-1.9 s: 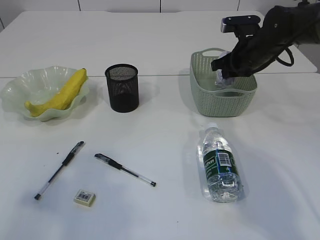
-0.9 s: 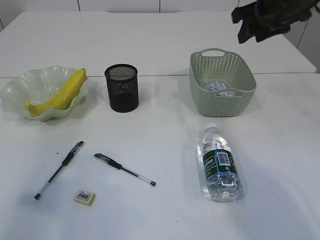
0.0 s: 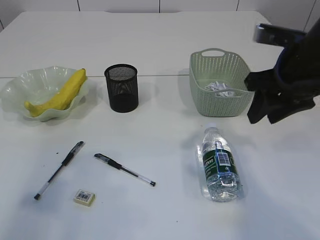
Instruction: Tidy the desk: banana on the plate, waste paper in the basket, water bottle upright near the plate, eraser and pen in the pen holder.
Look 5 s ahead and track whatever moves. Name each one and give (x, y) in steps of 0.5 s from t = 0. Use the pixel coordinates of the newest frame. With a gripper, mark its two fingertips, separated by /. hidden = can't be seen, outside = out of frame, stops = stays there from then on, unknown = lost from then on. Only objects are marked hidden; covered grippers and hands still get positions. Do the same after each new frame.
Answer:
water bottle with green label: (220, 164) (220, 164) (220, 164) (220, 164) (220, 164) (220, 164) (220, 165) (221, 165) (231, 157) (244, 146) (257, 135)
robot's right gripper: (252, 119)/(268, 119) (212, 134)/(233, 132) (209, 128)/(233, 127) (204, 134)/(228, 133) (202, 141)/(229, 140) (202, 148)/(228, 146) (201, 152)/(227, 150) (206, 151)/(223, 150) (204, 136)/(220, 134) (208, 110)/(226, 108) (233, 110)/(254, 108)

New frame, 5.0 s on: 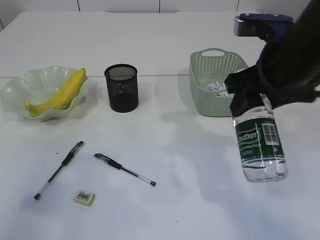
water bottle with green label: (258, 134) (258, 117) (257, 100) (241, 87) (205, 77) (169, 67) (156, 64) (157, 63) (161, 60) (164, 58) (165, 57)
robot's left gripper: outside outside outside outside outside outside outside outside outside (61, 65)/(93, 80) (99, 63)/(131, 84)
robot's right gripper: (236, 110)/(256, 108) (254, 101)/(274, 95) (239, 83)/(256, 72) (213, 54)/(229, 43) (163, 52)/(176, 42) (145, 39)/(156, 29) (144, 37)/(155, 27) (144, 36)/(155, 27) (150, 37)/(162, 27) stops

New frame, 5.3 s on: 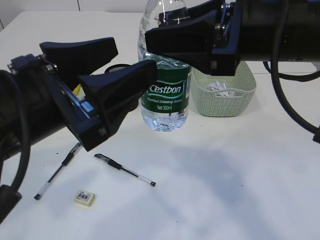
water bottle with green label: (165, 57) (160, 61) (161, 69) (159, 72) (157, 74) (156, 75) (155, 75) (154, 76) (154, 76) (155, 78) (157, 81)
robot's left gripper: (113, 50)/(144, 68) (128, 71)/(158, 87) (141, 70)/(170, 87) (148, 75)/(176, 92) (154, 65)/(183, 83) (158, 68)/(180, 82) (159, 69)/(180, 82) (160, 69)/(180, 82) (160, 71)/(179, 83) (161, 72)/(180, 86) (163, 75)/(182, 89)
robot's right gripper: (152, 38)/(164, 26) (147, 41)/(158, 27) (147, 52)/(157, 36) (144, 54)/(152, 38) (142, 59)/(149, 40) (141, 60)/(148, 41) (142, 60)/(148, 41) (140, 62)/(150, 38) (139, 61)/(150, 35) (142, 52)/(154, 24) (155, 53)/(166, 23)

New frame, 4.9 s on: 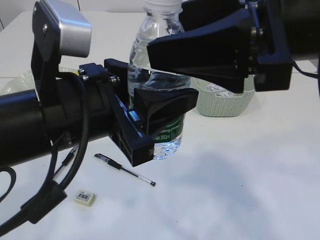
water bottle with green label: (159, 82) (151, 79) (151, 79) (151, 80) (151, 82) (150, 81) (127, 70) (72, 52) (21, 34) (21, 29) (38, 38)
robot's left gripper: (163, 75)/(181, 89) (157, 76)/(176, 88) (157, 76)/(176, 88) (158, 76)/(176, 88) (157, 79)/(175, 92) (157, 79)/(175, 92) (131, 68)/(149, 76) (71, 40)/(90, 45) (18, 26)/(38, 29) (23, 24)/(41, 26) (38, 32)/(55, 35)
robot's right gripper: (151, 55)/(163, 26) (173, 72)/(183, 37) (208, 93)/(220, 60) (291, 103)/outside outside outside outside outside outside outside outside

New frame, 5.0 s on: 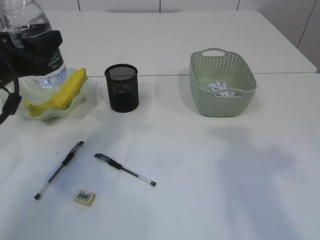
water bottle with green label: (38, 38) (43, 45) (51, 66) (63, 80) (70, 92) (72, 95) (76, 98) (77, 98) (76, 100) stops
robot's left gripper: (38, 32)/(55, 35) (40, 33)/(57, 38) (50, 64)/(66, 68) (66, 77)/(80, 82) (73, 91)/(86, 95) (76, 94)/(89, 97) (78, 95)/(91, 99) (80, 95)/(92, 100) (78, 99)/(92, 104) (74, 98)/(89, 102) (74, 98)/(90, 103)

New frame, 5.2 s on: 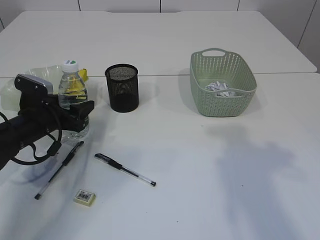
robot's left gripper: (75, 98)/(91, 104) (74, 99)/(92, 106) (73, 94)/(91, 101) (71, 81)/(90, 88) (66, 62)/(86, 70) (54, 28)/(77, 38) outside (9, 1)/(36, 6) outside outside outside
robot's right gripper: outside outside outside outside outside outside outside outside outside outside (311, 92)/outside

